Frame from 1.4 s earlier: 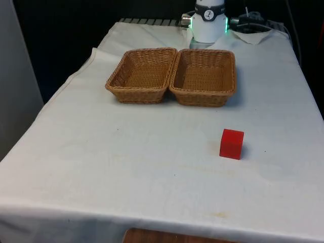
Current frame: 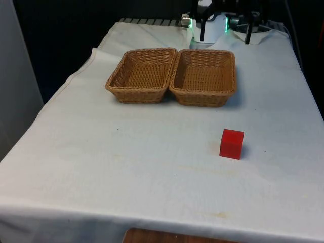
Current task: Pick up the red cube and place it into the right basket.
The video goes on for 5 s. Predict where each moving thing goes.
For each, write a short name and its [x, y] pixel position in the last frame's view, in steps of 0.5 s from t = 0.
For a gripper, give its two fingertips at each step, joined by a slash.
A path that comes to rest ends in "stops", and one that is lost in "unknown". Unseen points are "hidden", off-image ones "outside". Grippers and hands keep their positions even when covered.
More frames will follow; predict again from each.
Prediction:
red cube: [232, 144] [232, 144] [232, 144] [232, 144] [232, 144] [232, 144] [233, 141] [236, 137] [239, 132] [242, 116] [245, 88]
black two-finger gripper: [201, 41]/[247, 44] [205, 62]/[250, 65] [209, 84]/[253, 87] [212, 107]/[256, 110] [215, 123]/[257, 126] [217, 135]/[259, 138] [220, 139]/[259, 142] [223, 137]/[256, 139] [226, 135]/[253, 137] [229, 121]/[255, 123] [232, 94]/[258, 94]

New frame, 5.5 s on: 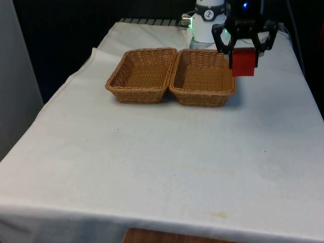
red cube: [244, 62] [238, 52] [230, 45] [217, 43] [201, 44] [186, 47] [171, 49] [157, 52] [148, 59] [151, 69] [153, 72]
black two-finger gripper: [230, 68]/[256, 67] [226, 58]/[250, 57] [218, 51]/[241, 49] [206, 48]/[228, 47] [192, 50]/[212, 49] [177, 52]/[196, 51] [163, 53]/[181, 54] [149, 55]/[167, 56] [140, 62]/[157, 65] [139, 64]/[159, 66] [136, 63]/[163, 66]

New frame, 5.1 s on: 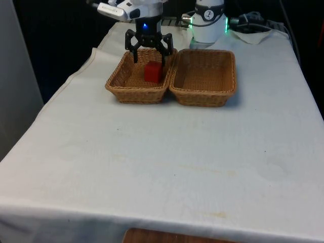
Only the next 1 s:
black two-finger gripper: [136, 63]/[164, 66] [142, 55]/[172, 56] [154, 54]/[186, 55]

